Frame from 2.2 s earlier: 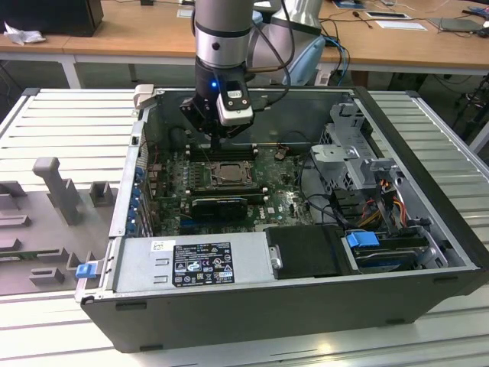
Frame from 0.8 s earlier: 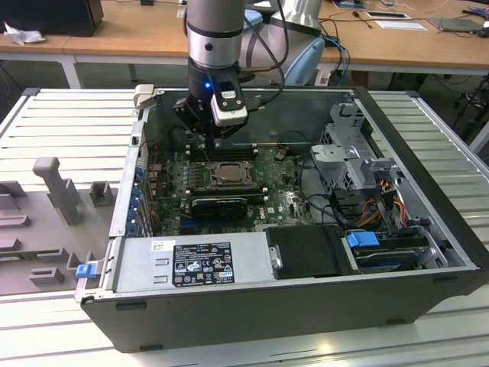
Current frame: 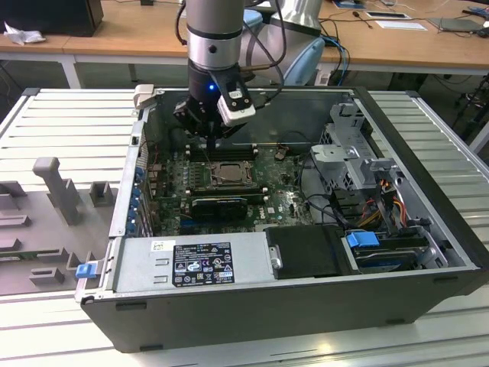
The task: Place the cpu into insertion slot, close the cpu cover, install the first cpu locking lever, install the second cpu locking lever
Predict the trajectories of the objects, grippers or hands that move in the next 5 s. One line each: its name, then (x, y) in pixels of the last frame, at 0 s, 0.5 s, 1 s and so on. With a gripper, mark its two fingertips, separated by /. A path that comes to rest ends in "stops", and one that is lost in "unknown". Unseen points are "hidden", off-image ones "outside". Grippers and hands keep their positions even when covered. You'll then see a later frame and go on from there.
metal cpu locking lever: (206, 154) (206, 154) (205, 154) (205, 154) (205, 154) (207, 154) (218, 155) (226, 156) stops
gripper: (211, 153)/(211, 153) (204, 154)/(204, 154) (201, 155)/(201, 155) (190, 155)/(190, 155) (189, 147)/(189, 147) (193, 145)/(193, 145) (205, 145)/(205, 145) (220, 146)/(220, 146) (222, 147)/(222, 147) (226, 147)/(225, 147) (226, 149)/(226, 149)

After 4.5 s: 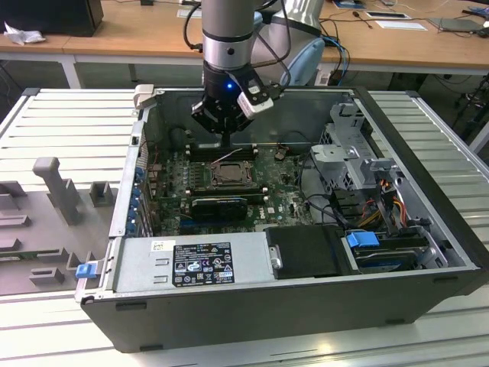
gripper: (226, 147)/(225, 147) (226, 149)/(226, 149) (227, 149)/(227, 149) (229, 150)/(229, 150) (230, 152)/(230, 152) (233, 153)/(233, 153) (235, 155)/(234, 155) (236, 158)/(235, 158) stops

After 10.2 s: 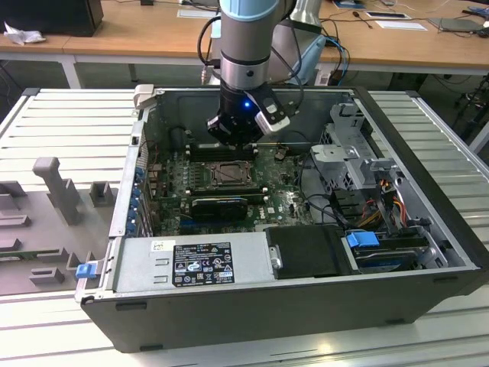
gripper: (238, 158)/(238, 158) (239, 161)/(238, 161) (239, 160)/(238, 160) (239, 152)/(239, 152) (240, 157)/(240, 157) (241, 168)/(241, 168) (239, 174)/(239, 174) (230, 177)/(230, 177) (224, 179)/(223, 179) (222, 183)/(222, 183) (219, 187)/(219, 187)

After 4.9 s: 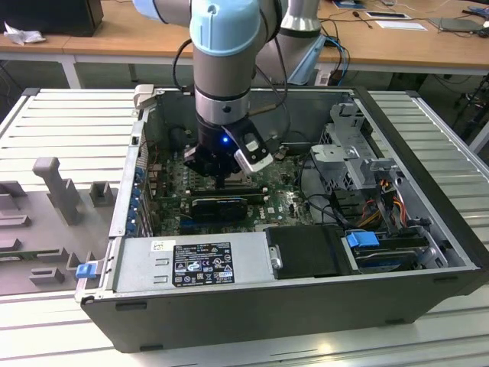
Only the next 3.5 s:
gripper: (220, 186)/(220, 186) (216, 184)/(216, 184) (214, 185)/(214, 185) (212, 184)/(212, 185) stops

